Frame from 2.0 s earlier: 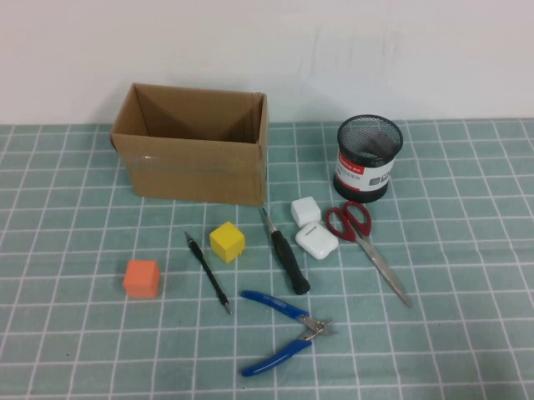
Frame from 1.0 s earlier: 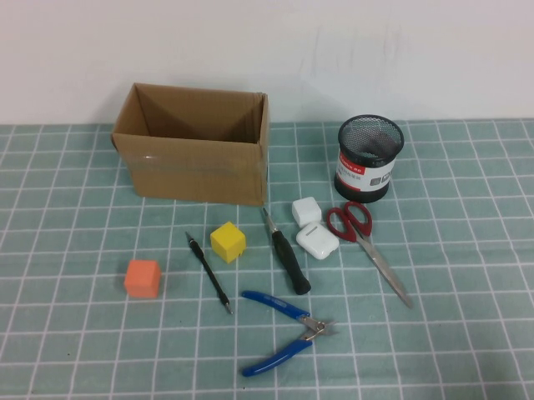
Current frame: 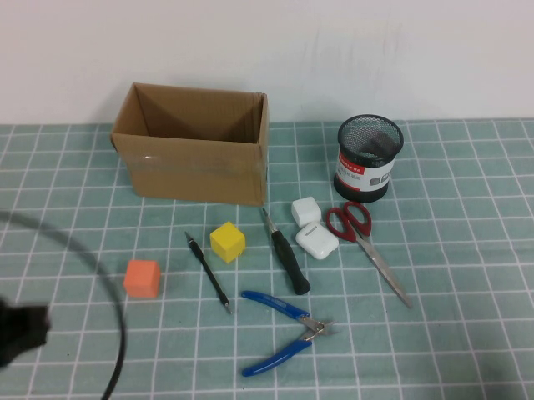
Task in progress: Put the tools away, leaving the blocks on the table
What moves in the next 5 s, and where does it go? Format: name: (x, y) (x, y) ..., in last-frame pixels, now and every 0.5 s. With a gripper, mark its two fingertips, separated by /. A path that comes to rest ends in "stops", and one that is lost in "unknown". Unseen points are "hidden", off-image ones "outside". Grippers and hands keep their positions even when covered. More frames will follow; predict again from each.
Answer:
thin black pen-style screwdriver: (209, 273) (209, 273) (209, 273) (209, 273) (209, 273) (209, 273) (209, 273) (206, 274) (190, 281) (214, 246) (299, 151)
robot's left gripper: (38, 336)/(38, 336) (149, 274)/(149, 274) (208, 265)/(213, 265) (183, 258)/(201, 258) (186, 245)/(204, 245) (185, 255)/(202, 255) (189, 247)/(206, 246) (189, 254)/(206, 254) (192, 258)/(196, 258) (215, 227)/(219, 228) (312, 129)/(317, 131)

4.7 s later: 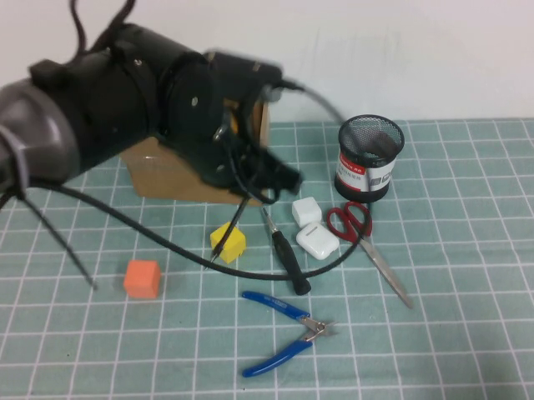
thin black pen-style screwdriver: (234, 221) (342, 105) (354, 111) (365, 118) (371, 127) (368, 136) stops
robot's left gripper: (251, 184)/(255, 186) (346, 85)/(350, 87) (387, 56)/(392, 58) (372, 86)/(376, 87) (376, 98)/(385, 101) (353, 107)/(369, 112) (267, 141)/(268, 141) (266, 239)/(271, 241) (290, 275)/(318, 276) (279, 255)/(305, 256) (275, 260)/(300, 262)

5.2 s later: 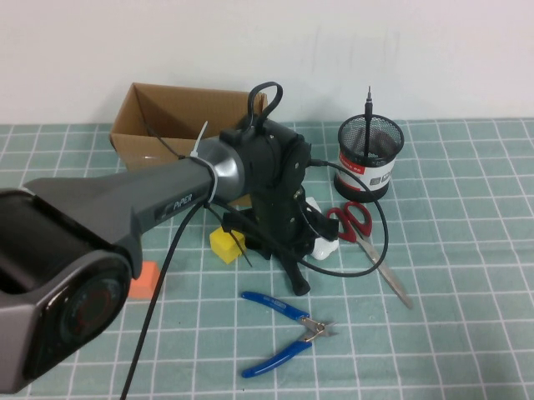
black-handled screwdriver: (285, 253) (282, 256) (291, 239) (306, 226) (338, 173) (376, 99) (381, 89) (379, 104) (376, 111) (373, 110) (371, 115)
robot's left gripper: (273, 255)/(298, 257) (278, 255)/(290, 258) (284, 234)/(297, 240) (306, 236)/(319, 245) (325, 175)/(340, 183) (381, 95)/(396, 103) (378, 91)/(391, 95) (376, 98)/(389, 102) (377, 106)/(390, 111) (371, 85)/(384, 89) (368, 106)/(380, 110)

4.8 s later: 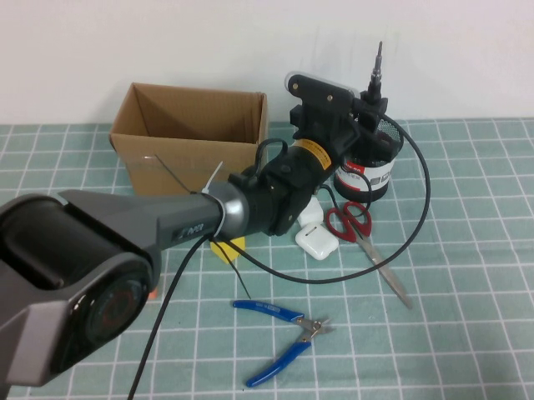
black-handled screwdriver: (370, 109) (371, 123) (371, 137) stops
blue-handled pliers: (285, 337) (285, 337) (285, 337) (285, 337) (285, 337) (285, 337) (285, 337) (285, 337) (277, 296) (260, 195) (228, 112)
robot's left gripper: (369, 101)/(382, 105) (365, 103)/(384, 110) (371, 98)/(385, 102) (293, 184)/(294, 184) (242, 307)/(242, 308) (261, 294)/(258, 314) (273, 291)/(269, 311) (268, 297)/(263, 316) (257, 316)/(256, 320) (241, 200)/(242, 205) (175, 73)/(177, 78)

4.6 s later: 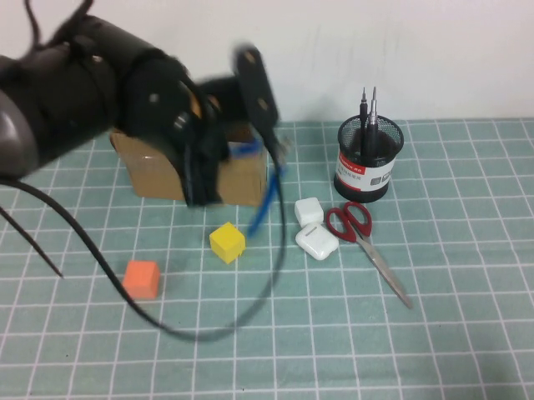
blue-handled pliers: (256, 175) (221, 96) (196, 67) (193, 100) (194, 110) (185, 111) (194, 125) (199, 133) stops
robot's left gripper: (216, 154)/(218, 160) (171, 55)/(173, 61) (169, 34)/(169, 40) (175, 75)/(174, 80) (170, 73)/(169, 78) (170, 66)/(170, 85) (155, 13)/(159, 28) (102, 160)/(102, 160) (86, 266)/(86, 267) (33, 253)/(33, 253) outside

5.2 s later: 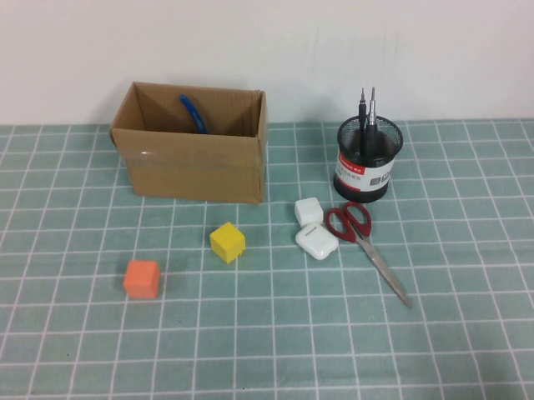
red-handled scissors: (367, 247) (367, 247) (367, 247) (367, 247) (367, 247) (367, 247) (367, 247) (367, 247) (367, 247) (371, 252) (392, 249)
robot's right gripper: outside outside outside outside outside outside (423, 266)/(431, 261) (375, 263)/(397, 246) (365, 264)/(382, 251) (374, 265)/(378, 262) (396, 272)/(399, 269)

